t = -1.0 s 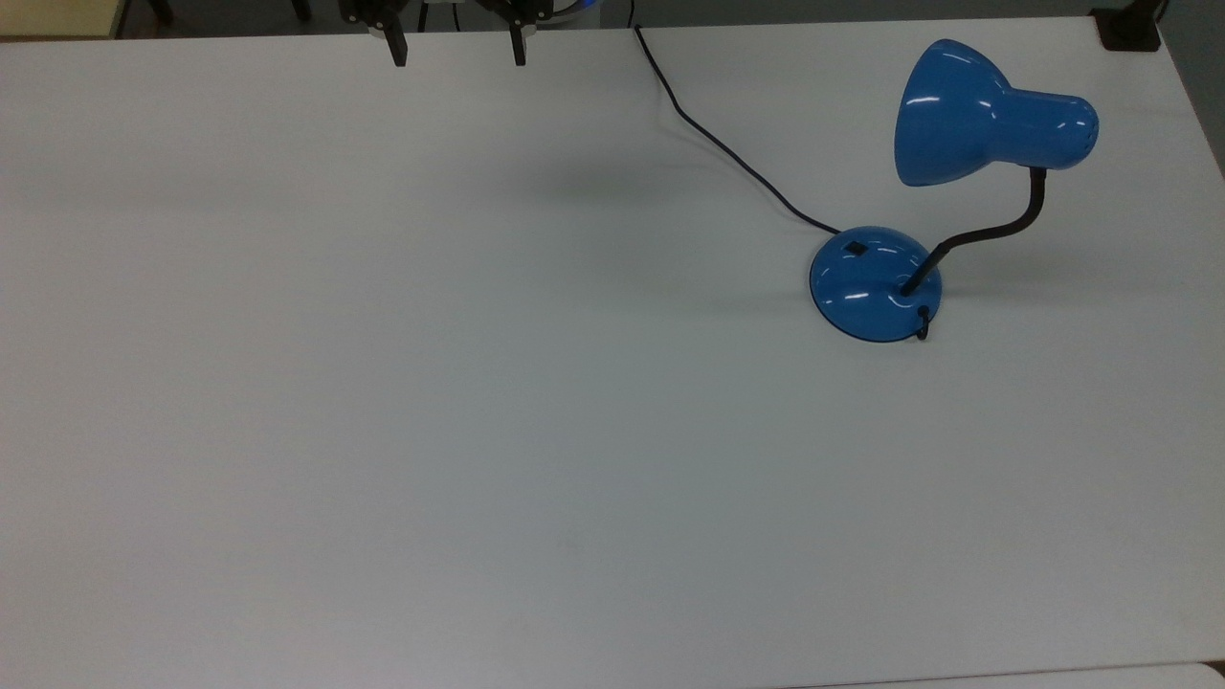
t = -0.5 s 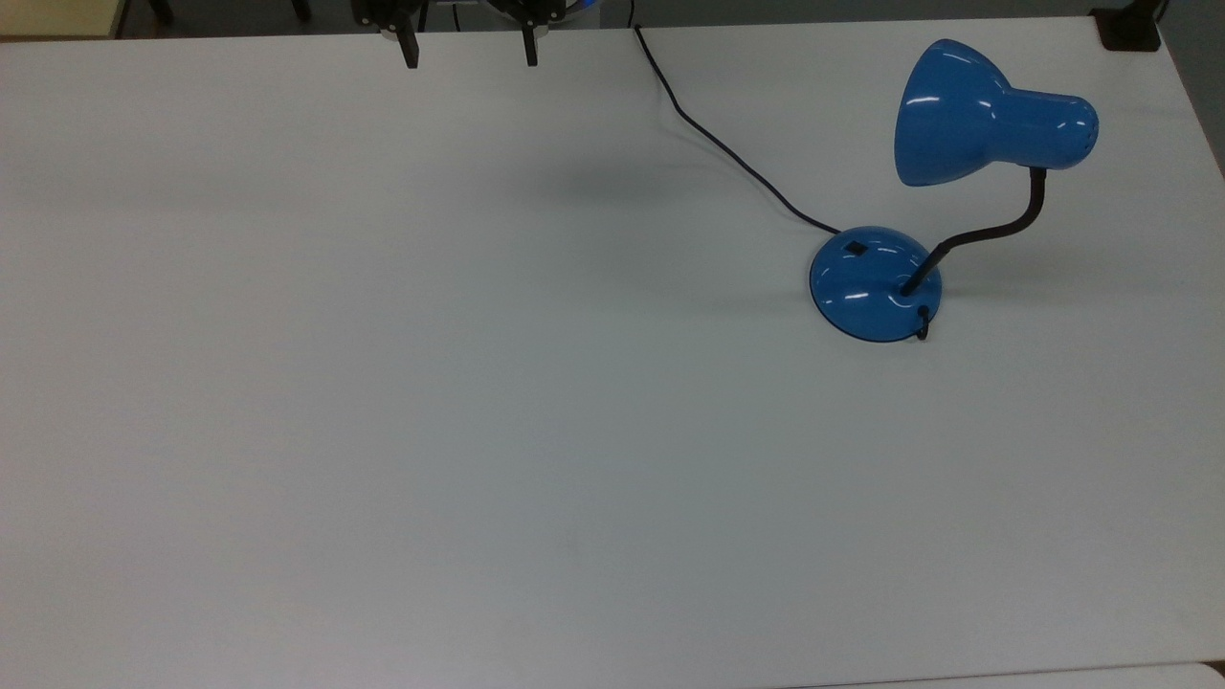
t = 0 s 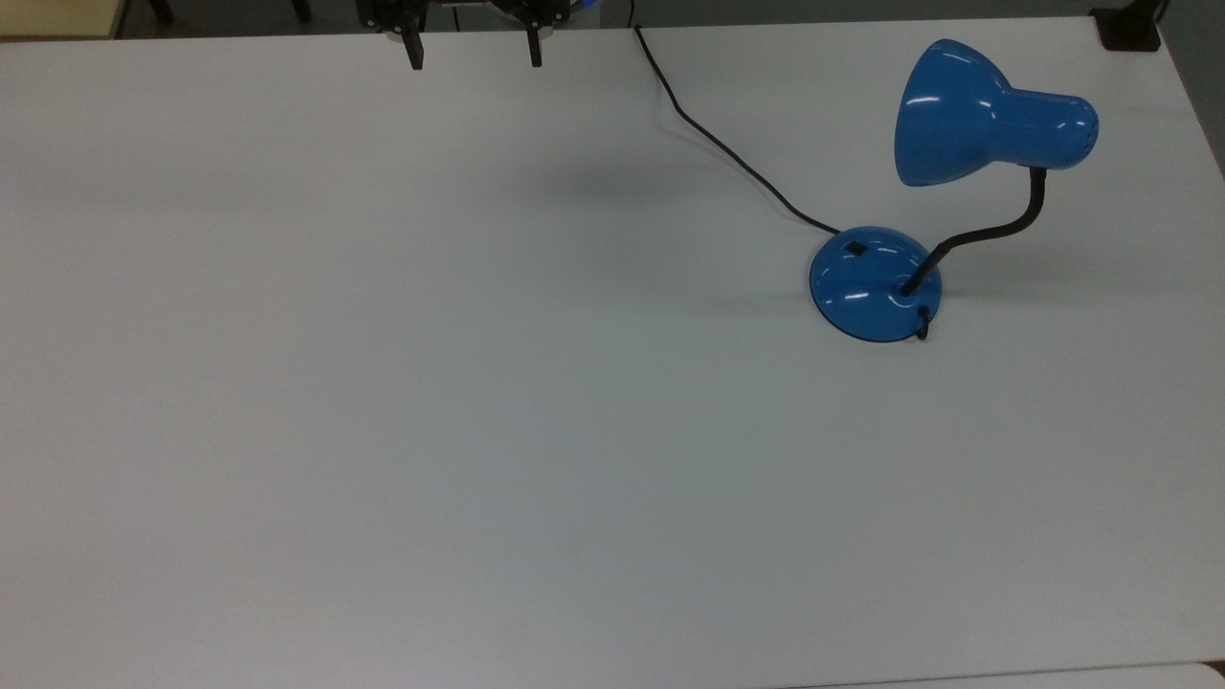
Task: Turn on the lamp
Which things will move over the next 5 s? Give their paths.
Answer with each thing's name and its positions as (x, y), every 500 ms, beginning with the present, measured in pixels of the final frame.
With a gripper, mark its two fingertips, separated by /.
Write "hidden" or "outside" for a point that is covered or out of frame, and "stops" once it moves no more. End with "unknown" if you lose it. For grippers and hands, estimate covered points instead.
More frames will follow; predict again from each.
gripper: (424, 64)/(530, 61) (434, 68)/(538, 56) (545, 87)/(620, 60) (704, 111)/(705, 111) (802, 176)/(803, 177) (840, 215)/(840, 215) (853, 239)/(853, 239) (864, 243)/(864, 243) (875, 254)/(875, 254) (860, 235)/(860, 235) (712, 150)/(734, 155)

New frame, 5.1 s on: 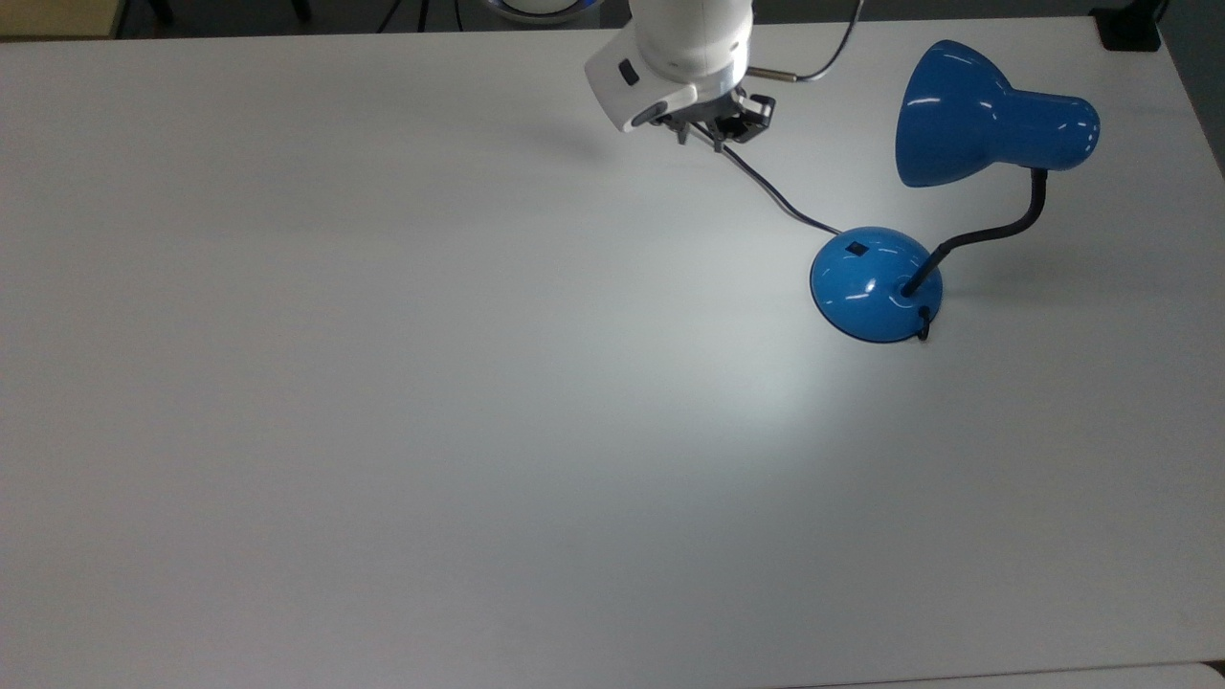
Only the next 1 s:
gripper: (689, 143)/(720, 149) (495, 59)/(590, 51) (393, 38)/(496, 32)

